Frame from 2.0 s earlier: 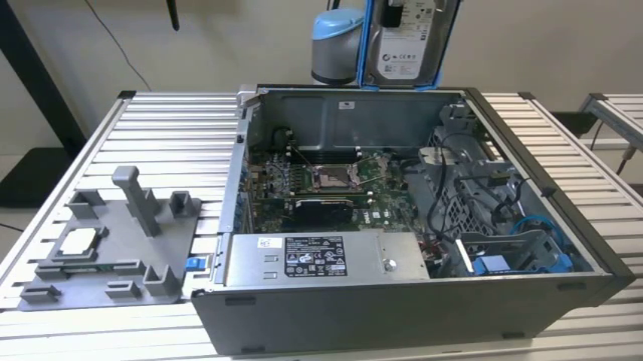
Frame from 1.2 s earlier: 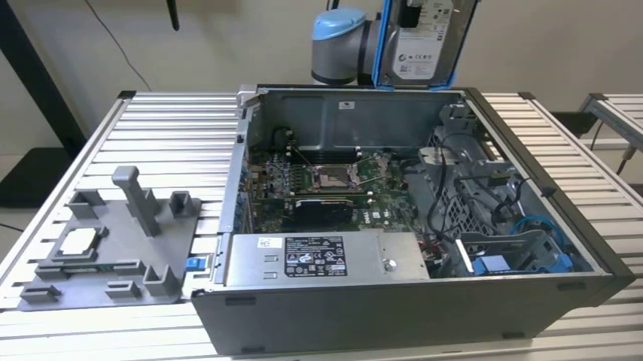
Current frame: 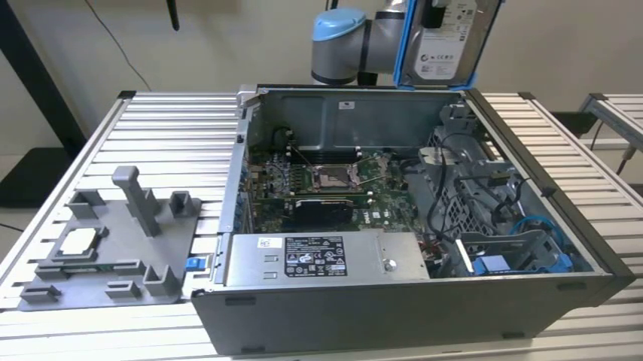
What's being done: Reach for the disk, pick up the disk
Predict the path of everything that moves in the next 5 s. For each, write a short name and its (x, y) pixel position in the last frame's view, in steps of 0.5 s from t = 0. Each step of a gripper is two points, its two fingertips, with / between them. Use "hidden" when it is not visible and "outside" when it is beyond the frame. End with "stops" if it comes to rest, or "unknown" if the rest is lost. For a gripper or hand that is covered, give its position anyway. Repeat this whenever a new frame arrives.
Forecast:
hard disk in blue caddy: (447, 37) (456, 37) (463, 37) (469, 37) (470, 37) (470, 37) (471, 38) (472, 39) (473, 39) (476, 41) (479, 43)
black two-finger gripper: (431, 27)/(428, 23) (440, 27)/(437, 23) (448, 27)/(444, 23) (454, 27)/(450, 23) (455, 27)/(451, 23) (455, 27)/(451, 23) (456, 28)/(452, 24) (457, 29)/(453, 25) (457, 29)/(453, 25) (459, 31)/(455, 27) (462, 33)/(457, 28)

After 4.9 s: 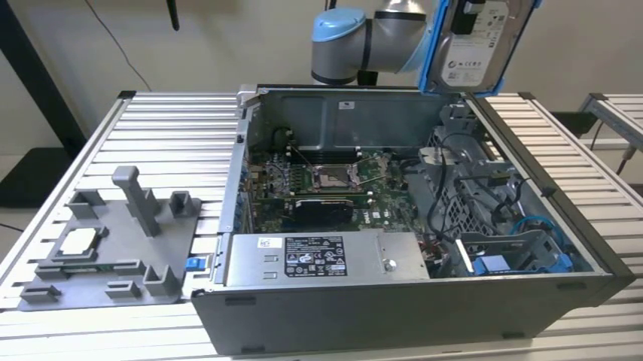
hard disk in blue caddy: (478, 42) (481, 44) (484, 46) (487, 49) (490, 51) (494, 54) (500, 57) (505, 59) (510, 62) (515, 65) (520, 67)
black two-finger gripper: (461, 33)/(457, 28) (464, 35)/(459, 30) (466, 37)/(461, 32) (470, 40)/(465, 35) (473, 43)/(468, 38) (477, 47)/(472, 41) (482, 51)/(476, 45) (486, 55)/(480, 48) (490, 58)/(484, 52) (495, 62)/(489, 55) (500, 66)/(494, 59)

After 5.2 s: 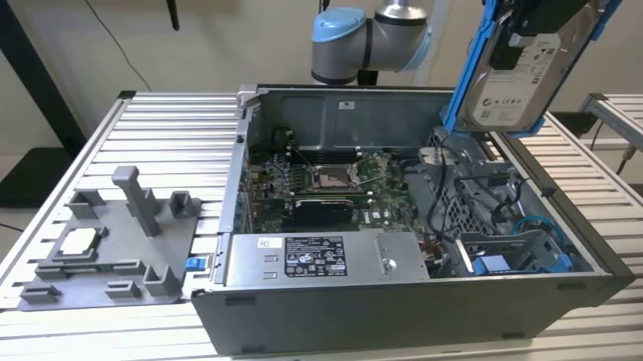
hard disk in blue caddy: (522, 68) (527, 72) (532, 76) (539, 80) (549, 89) (559, 99) (570, 109) (579, 119) (585, 128) (589, 135) (590, 141)
black two-finger gripper: (502, 67)/(495, 60) (507, 72)/(500, 65) (511, 77)/(504, 69) (515, 83)/(508, 75) (525, 94)/(517, 85) (535, 105)/(526, 96) (545, 117)/(536, 107) (555, 129)/(545, 118) (561, 139)/(551, 128) (565, 147)/(555, 136) (566, 153)/(556, 141)

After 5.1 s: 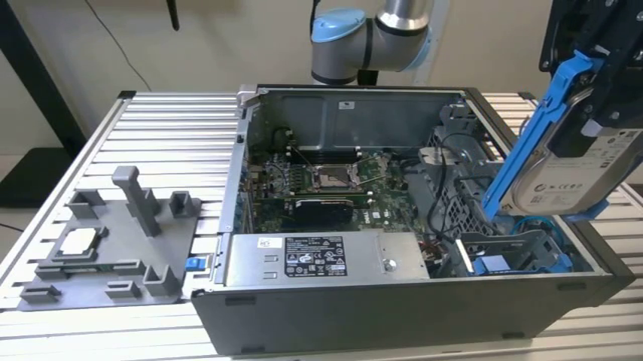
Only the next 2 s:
hard disk in blue caddy: (590, 142) (587, 147) (584, 152) (581, 157) (580, 159)
black two-finger gripper: (567, 154)/(557, 142) (564, 159)/(554, 147) (561, 163)/(550, 151) (557, 168)/(547, 156) (556, 170)/(546, 158)

